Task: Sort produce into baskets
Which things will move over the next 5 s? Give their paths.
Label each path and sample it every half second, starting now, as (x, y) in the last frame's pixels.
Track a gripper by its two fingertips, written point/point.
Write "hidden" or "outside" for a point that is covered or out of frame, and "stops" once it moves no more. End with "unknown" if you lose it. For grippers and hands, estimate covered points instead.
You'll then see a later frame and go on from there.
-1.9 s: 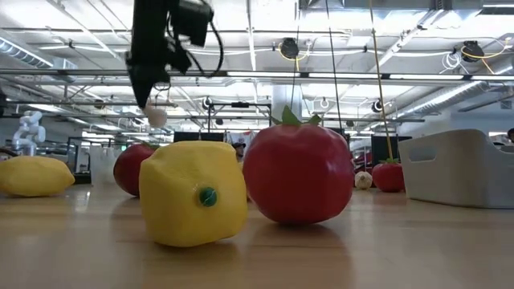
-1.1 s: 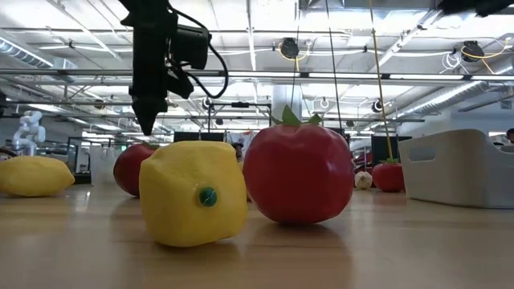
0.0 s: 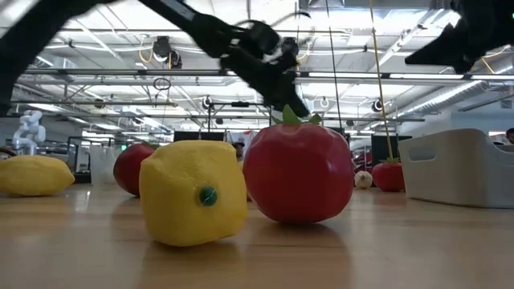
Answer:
white garlic bulb: (363, 181) (363, 181) (363, 181) (363, 181) (363, 181) (363, 181) (363, 181) (363, 181) (362, 180) (336, 167) (275, 137)
robot's left gripper: (305, 115)/(309, 114) (348, 144)/(354, 142) (306, 92)/(311, 90) (243, 89)/(245, 84) (218, 68)/(220, 64) (220, 63)/(223, 60) (220, 68)/(223, 65) (218, 70)/(221, 68) (218, 71)/(221, 69) (215, 76)/(218, 74) (183, 101)/(189, 102)
robot's right gripper: (404, 64)/(404, 64) (403, 42)/(403, 42) (406, 55)/(406, 55) (357, 85)/(357, 85) (351, 132)/(354, 133) (349, 150)/(361, 150) (347, 168)/(365, 168) (349, 182)/(367, 181) (359, 183)/(370, 182) (348, 158)/(355, 159) (277, 103)/(283, 107)

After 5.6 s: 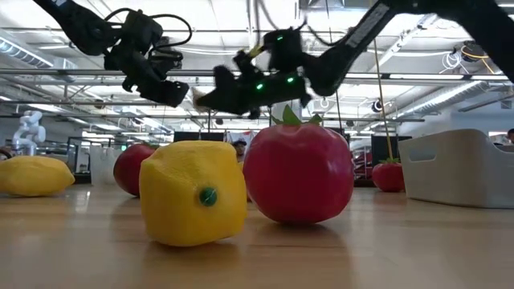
white garlic bulb: (201, 100) (173, 119) (169, 142) hidden hidden hidden hidden hidden hidden hidden hidden
robot's left gripper: (169, 104)/(175, 105) (169, 103)/(175, 105) (169, 103)/(176, 105) (173, 104)/(179, 106) (196, 117)/(198, 114) (193, 76)/(190, 70) (158, 48)/(152, 41) (172, 66)/(166, 60) (181, 89)/(174, 82) (180, 89)/(173, 82) (182, 93)/(177, 88)
robot's right gripper: (199, 101)/(205, 104) (168, 119)/(175, 122) (164, 122)/(175, 125) (170, 115)/(184, 120) (227, 98)/(237, 109) (256, 81)/(270, 94) (230, 99)/(249, 109) (231, 135)/(249, 137) (242, 162)/(259, 161) (235, 179)/(253, 175) (238, 203)/(255, 196)

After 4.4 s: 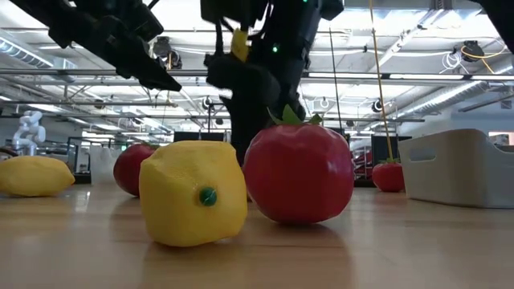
yellow lemon: hidden hidden (262, 137) (265, 122) (267, 110) hidden hidden hidden hidden hidden hidden
robot's left gripper: (180, 89)/(173, 82) (182, 93)/(177, 88) (181, 94)/(178, 90) (179, 99)/(178, 96) (178, 100)/(177, 98) (178, 100)/(177, 98) (178, 100)/(177, 98) (178, 100)/(177, 98) (178, 100)/(177, 98) (183, 94)/(184, 89) (192, 92)/(193, 83)
robot's right gripper: (235, 170)/(253, 168) (237, 203)/(254, 196) (240, 180)/(251, 177) (236, 113)/(244, 108) (262, 129)/(271, 123) (270, 133)/(281, 126) (271, 133)/(282, 128) (294, 122)/(304, 120) (348, 81)/(353, 95) outside outside

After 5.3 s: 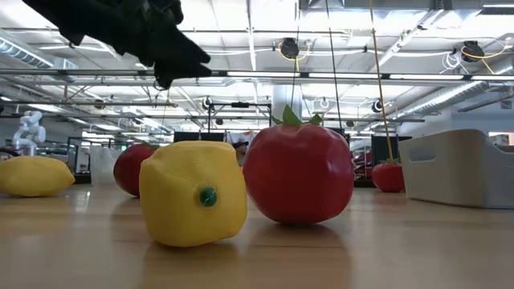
robot's left gripper: (212, 73)/(210, 60) (214, 72)/(213, 59) (214, 72)/(213, 59) (214, 72)/(213, 59) (214, 72)/(213, 59) (214, 72)/(213, 59) (212, 76)/(211, 63) (201, 96)/(199, 86) (199, 99)/(197, 90) (196, 106)/(197, 101) (204, 119)/(208, 117)
robot's right gripper: outside outside outside outside outside outside (412, 84)/(435, 90) (308, 98)/(324, 100) (269, 112)/(284, 112) (273, 130)/(289, 129) (307, 141)/(320, 140)

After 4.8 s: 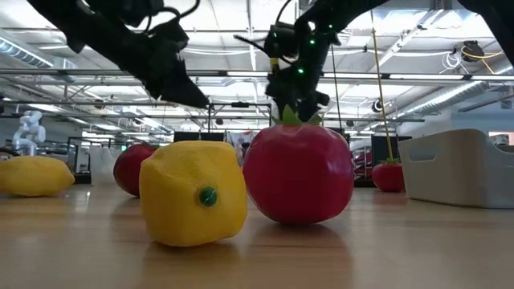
yellow lemon: hidden hidden hidden hidden hidden hidden (378, 161) (343, 145) (298, 125) hidden hidden
robot's left gripper: (205, 106)/(208, 103) (201, 127)/(202, 127) (195, 111)/(197, 109) (199, 104)/(202, 102) (199, 104)/(202, 102) (199, 104)/(202, 102) (199, 104)/(202, 102) (199, 104)/(202, 102) (199, 104)/(202, 102) (199, 105)/(202, 103) (180, 116)/(181, 116)
robot's right gripper: (281, 133)/(296, 132) (331, 131)/(343, 129) (378, 148)/(397, 147) (388, 171)/(412, 169) (400, 184)/(424, 180) (399, 184)/(416, 180) (381, 170)/(395, 168) (312, 122)/(324, 127) (279, 112)/(292, 121) (273, 113)/(290, 125) (248, 70)/(263, 92)

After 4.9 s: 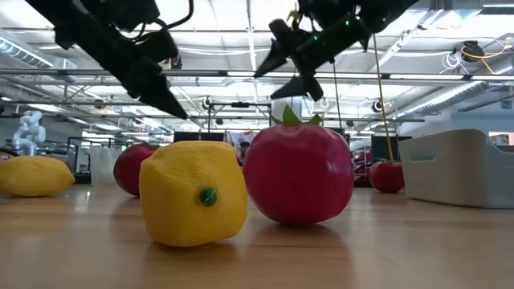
yellow lemon with green stem: (194, 193) (194, 193) (194, 193) (194, 193) (194, 193) (194, 193) (197, 192) (193, 139) (220, 92) (264, 97) (282, 131)
red tomato with green leaves: (298, 173) (298, 173) (298, 173) (298, 173) (312, 173) (330, 173) stops
robot's left gripper: (186, 116)/(187, 117) (172, 75)/(170, 66) (160, 67)/(153, 54) (162, 45)/(154, 29) (164, 47)/(156, 30) (167, 45)/(160, 28) (168, 43)/(160, 27) (168, 43)/(160, 27) (167, 45)/(159, 29) (172, 48)/(165, 39) (155, 74)/(158, 75)
robot's right gripper: (253, 78)/(269, 97) (232, 19)/(250, 61) outside/(198, 8) outside/(224, 68) (128, 89)/(237, 134) (132, 203)/(245, 209) (124, 194)/(231, 202) (148, 192)/(212, 197) (208, 59)/(230, 68) (258, 105)/(269, 103) (279, 142)/(287, 140)

